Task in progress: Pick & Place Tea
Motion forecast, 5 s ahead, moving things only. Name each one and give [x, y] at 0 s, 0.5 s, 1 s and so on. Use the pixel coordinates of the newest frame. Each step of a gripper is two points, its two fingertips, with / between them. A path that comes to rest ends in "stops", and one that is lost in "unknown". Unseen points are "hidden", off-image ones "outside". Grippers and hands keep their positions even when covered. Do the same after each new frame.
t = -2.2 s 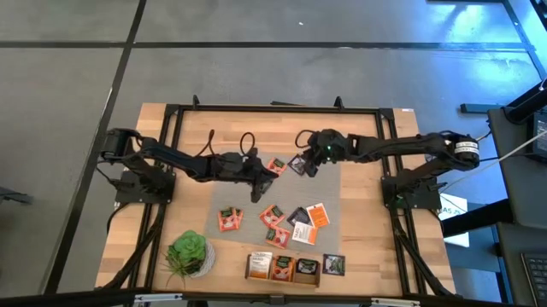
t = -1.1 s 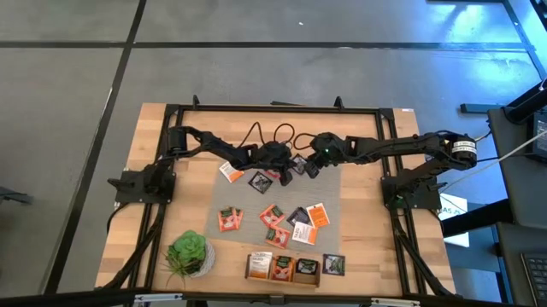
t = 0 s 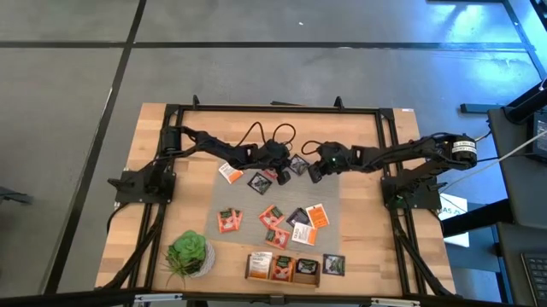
dark purple tea packet: [298, 165] [298, 165] [297, 164] [297, 163] [296, 163] [296, 163] [296, 163] [297, 163] [299, 167] [299, 178] [299, 189]
robot's left gripper: [291, 162]/[291, 162] [290, 164]/[290, 164] [290, 165]/[290, 165] [289, 165]/[289, 165] [289, 165]/[289, 165] [289, 165]/[289, 165] [289, 165]/[289, 166] [289, 165]/[289, 165] [292, 162]/[292, 162] [296, 177]/[295, 182] [296, 182]/[296, 191]
robot's right gripper: [308, 169]/[310, 167] [303, 171]/[310, 167] [299, 174]/[308, 171] [295, 172]/[303, 168] [295, 170]/[302, 167] [296, 165]/[303, 162] [298, 166]/[303, 164] [301, 165]/[302, 165] [308, 162]/[308, 162] [304, 184]/[304, 183] [303, 189]/[303, 189]

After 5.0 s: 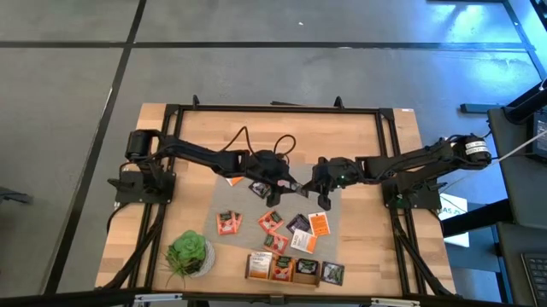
dark purple tea packet: [299, 189] [297, 191] [297, 191] [297, 190] [297, 184] [296, 182] [296, 180] [300, 196] [310, 240] [311, 261] [309, 264]
robot's left gripper: [296, 182]/[296, 191] [295, 185]/[295, 193] [294, 189]/[294, 190] [294, 190]/[294, 190] [289, 180]/[289, 180] [289, 176]/[289, 177] [289, 176]/[289, 177] [289, 181]/[288, 187] [286, 177]/[286, 183] stops
robot's right gripper: [303, 189]/[303, 189] [303, 191]/[303, 190] [302, 190]/[302, 190] [305, 190]/[306, 184] [305, 185]/[304, 177] [302, 182]/[301, 175] [302, 179]/[302, 178] [311, 184]/[311, 184] [317, 239]/[317, 239] [316, 260]/[316, 259] [314, 261]/[314, 260]

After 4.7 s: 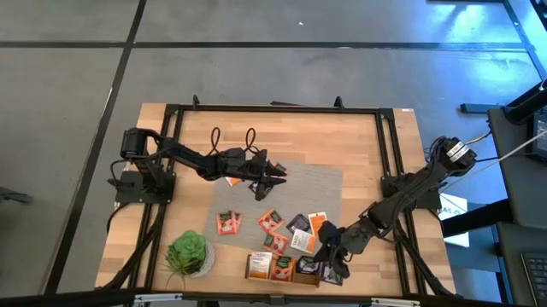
white and orange tea packet: [319, 223] [319, 223] [319, 223] [319, 223] [319, 224] [319, 224] [318, 223] [317, 218] [315, 213] [314, 209] [314, 208]
robot's left gripper: [287, 175]/[287, 181] [287, 175]/[287, 181] [287, 175]/[287, 181] [287, 175]/[287, 181] [287, 175]/[287, 181] [287, 187]/[286, 192] [288, 187]/[287, 193] [287, 187]/[286, 193] [287, 187]/[286, 193] [284, 189]/[283, 194] [280, 190]/[280, 195]
robot's right gripper: [314, 261]/[314, 260] [314, 260]/[314, 260] [314, 260]/[314, 260] [314, 261]/[314, 259] [314, 261]/[313, 257] [316, 235]/[316, 230] [316, 220]/[316, 215] [314, 219]/[314, 214] [313, 213]/[313, 210] [308, 204]/[308, 201] [323, 221]/[322, 218]

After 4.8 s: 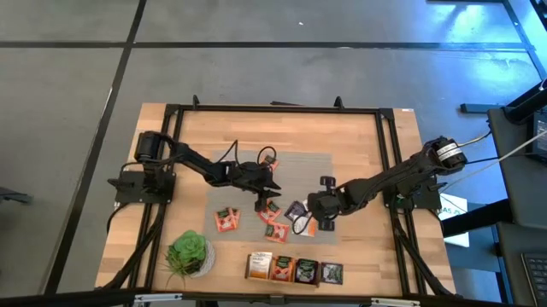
white and orange tea packet: [314, 209] [314, 208] [314, 206] [312, 204] [313, 194] [312, 194] [312, 196] [314, 195] stops
robot's left gripper: [281, 190]/[281, 195] [275, 191]/[276, 196] [275, 191]/[275, 196] [274, 191]/[275, 196] [274, 191]/[274, 196] [276, 193]/[276, 198] [296, 193]/[295, 199] [307, 195]/[306, 201] stops
robot's right gripper: [316, 207]/[317, 205] [323, 224]/[322, 221] [319, 217]/[319, 214] [319, 219]/[318, 216] [310, 206]/[309, 203] [306, 188]/[307, 186] [312, 207]/[312, 205] [323, 195]/[324, 192] [320, 189]/[321, 186] [319, 188]/[322, 181] [324, 188]/[329, 184]

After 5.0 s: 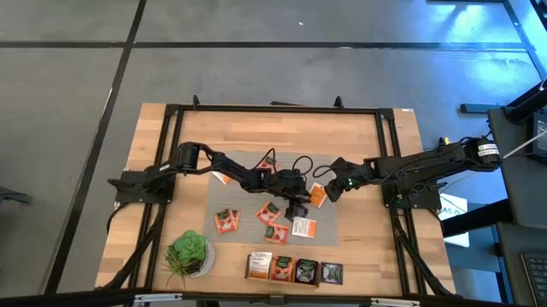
white and orange tea packet: [317, 195] [316, 195] [316, 195] [314, 197] [309, 201] [305, 204] [304, 228] [292, 247] [274, 258] stops
robot's left gripper: [310, 197]/[310, 203] [310, 198]/[309, 203] [309, 198]/[309, 203] [309, 198]/[309, 203] [304, 196]/[303, 202] [287, 197]/[285, 201] [287, 201]/[285, 205] [286, 225]/[282, 229] [281, 237]/[277, 241] [276, 245]/[271, 248] [275, 247]/[269, 250]
robot's right gripper: [324, 188]/[329, 184] [324, 189]/[330, 186] [322, 195]/[326, 192] [324, 194]/[324, 194] [323, 186]/[323, 186] [311, 197]/[311, 197] [310, 226]/[310, 225] [296, 240]/[295, 239] [277, 249]/[277, 249] [277, 251]/[277, 251] [275, 247]/[275, 247]

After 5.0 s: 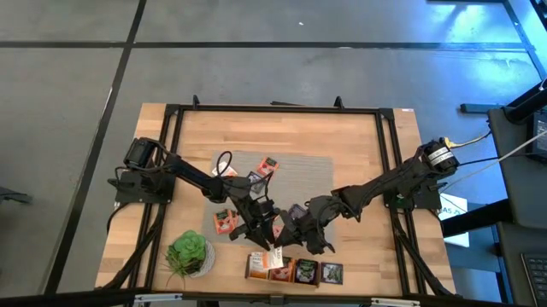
white and orange tea packet: [273, 258] [274, 257] [275, 255] [273, 249] [284, 234] [284, 211] [270, 204] [261, 207] stops
robot's left gripper: [275, 247]/[269, 250] [272, 249]/[270, 250] [272, 248]/[272, 248] [272, 243]/[272, 243] [280, 227]/[280, 227] [286, 203]/[286, 203] [258, 201]/[258, 201] [255, 209]/[255, 209] stops
robot's right gripper: [275, 247]/[275, 247] [276, 247]/[275, 247] [275, 246]/[275, 246] [272, 238]/[268, 232] [292, 236]/[286, 225] [298, 228]/[294, 216] [294, 222]/[291, 210] [281, 218]/[280, 206] [272, 216]/[272, 205] [271, 212]/[271, 210] [271, 211]/[271, 211]

